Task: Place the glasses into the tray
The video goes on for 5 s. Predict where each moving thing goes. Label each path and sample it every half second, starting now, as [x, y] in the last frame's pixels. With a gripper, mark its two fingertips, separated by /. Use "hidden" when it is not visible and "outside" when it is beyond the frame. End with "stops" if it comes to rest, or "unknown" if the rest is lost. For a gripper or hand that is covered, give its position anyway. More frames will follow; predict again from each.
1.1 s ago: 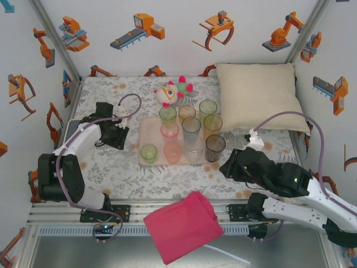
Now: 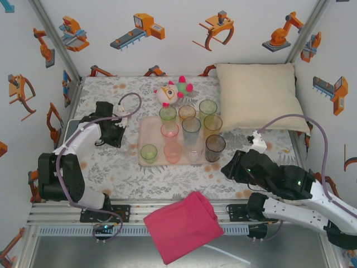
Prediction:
small clear glass: [124, 149] [123, 140] [129, 132] [139, 134] [145, 135] stops
robot's left gripper: [121, 138]/[123, 138] [120, 129]/[121, 130] [129, 120]/[131, 121] [139, 123]/[140, 125] [146, 125]/[148, 126] [147, 125]/[149, 126] [147, 124]/[150, 126] [146, 123]/[151, 127] [142, 119]/[149, 124] [121, 103]/[136, 113] [105, 111]/[124, 118]
robot's right gripper: [227, 160]/[234, 161] [228, 160]/[235, 162] [228, 160]/[235, 162] [228, 160]/[235, 162] [228, 161]/[235, 162] [228, 161]/[235, 162] [228, 161]/[235, 162] [229, 161]/[235, 162] [229, 158]/[236, 159] [238, 131]/[253, 135] [238, 108]/[260, 115]

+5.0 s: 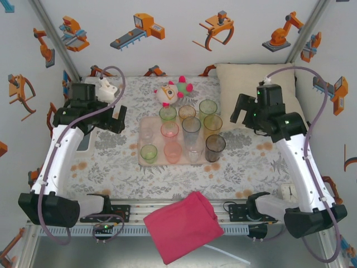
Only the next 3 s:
robot's left gripper: [105, 110]/[124, 118] [91, 118]/[111, 116] [96, 127]/[114, 124] [99, 129]/[117, 127] [100, 130]/[118, 129] [102, 125]/[120, 124] [102, 127]/[120, 125]
robot's right gripper: [237, 108]/[259, 115] [249, 113]/[271, 118] [257, 127]/[277, 134] [256, 134]/[276, 141] [250, 132]/[268, 138] [247, 126]/[266, 131] [242, 124]/[260, 126]

